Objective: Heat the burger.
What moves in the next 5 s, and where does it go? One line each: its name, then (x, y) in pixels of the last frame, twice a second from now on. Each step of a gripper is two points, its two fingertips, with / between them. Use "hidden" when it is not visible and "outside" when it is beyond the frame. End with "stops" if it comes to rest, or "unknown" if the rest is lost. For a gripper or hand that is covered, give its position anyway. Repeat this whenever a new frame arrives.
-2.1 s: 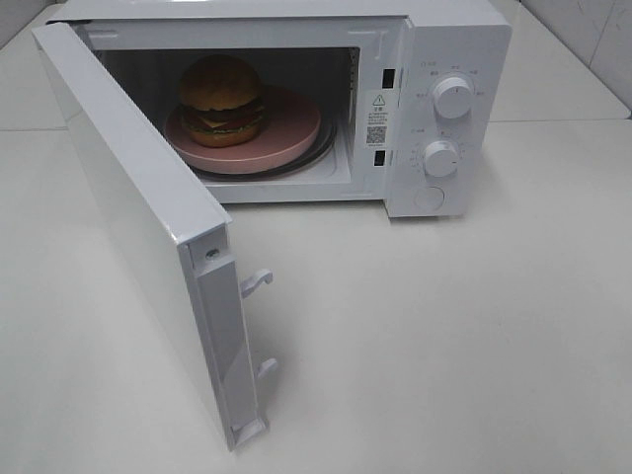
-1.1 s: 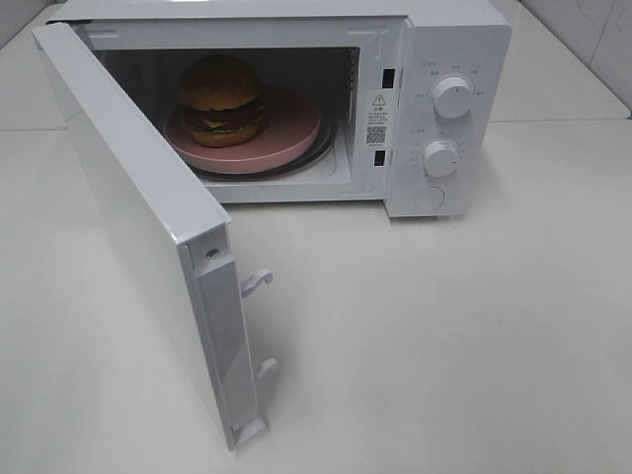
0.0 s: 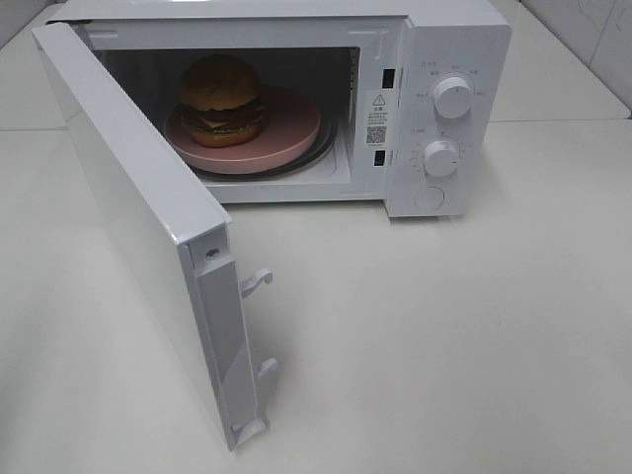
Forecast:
white microwave door: (144, 217) (144, 217) (144, 217) (144, 217) (175, 198) (225, 160) (232, 140) (234, 133) (235, 130) stops
left gripper: outside outside outside outside (92, 138)/(95, 148) (171, 134)/(173, 144) (242, 123)/(245, 133) (298, 110)/(301, 119) (348, 106)/(351, 116) (375, 105)/(378, 114) (388, 103)/(391, 112)

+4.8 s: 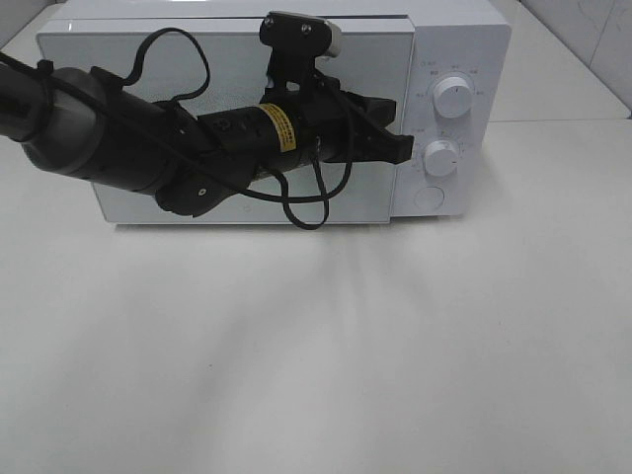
left gripper: (391, 104)/(394, 113) (384, 101)/(388, 110) (378, 99)/(382, 107) (371, 97)/(375, 105) (381, 100)/(418, 113) (384, 133)/(443, 147) (323, 200)/(395, 225) (180, 257)/(274, 314) (77, 267)/(187, 316) outside outside

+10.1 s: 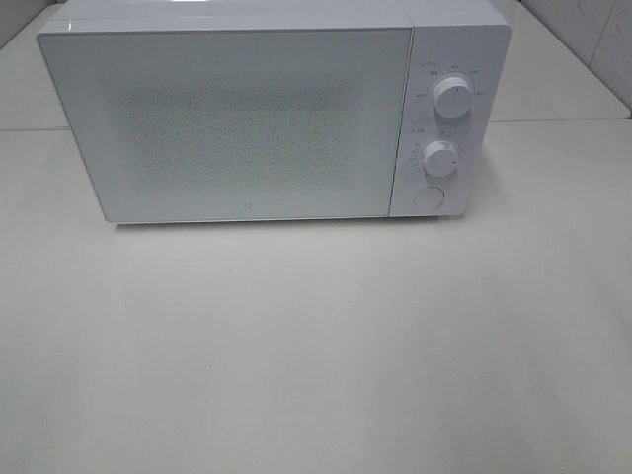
right gripper: outside outside (570, 128)/(630, 123) (540, 140)/(628, 127) (515, 139)/(604, 128) (489, 149)/(578, 146) (483, 153)/(572, 153) (485, 159)/(573, 159) (465, 169)/(549, 169) (427, 166)/(505, 166) (412, 165)/(488, 165)

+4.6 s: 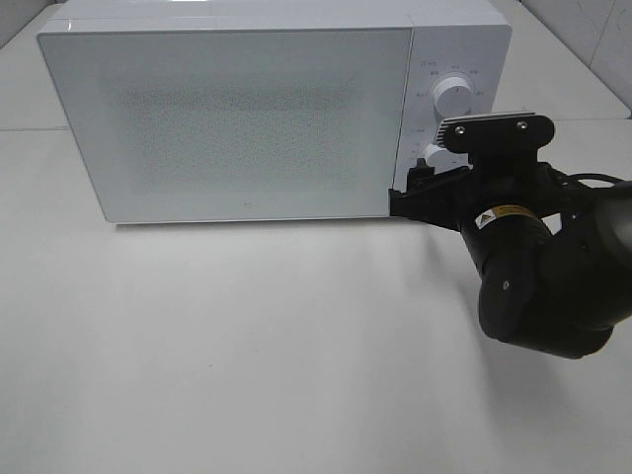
right gripper: (420, 166)/(497, 166) (410, 165)/(486, 165) (401, 164)/(476, 164) (405, 163)/(469, 163) (414, 162)/(464, 162) (422, 161)/(458, 161) (430, 153)/(450, 168) (438, 144)/(443, 174) (441, 141)/(439, 177) (442, 140)/(441, 181) (445, 136)/(446, 191)

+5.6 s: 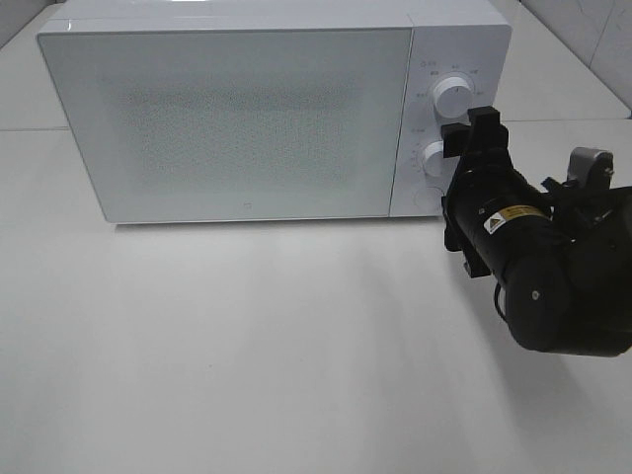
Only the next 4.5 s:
right gripper: (448, 132)/(451, 202) (441, 97)/(479, 162) (473, 135)/(530, 187) (521, 184)/(586, 223) (559, 223)/(630, 252) outside outside outside outside outside

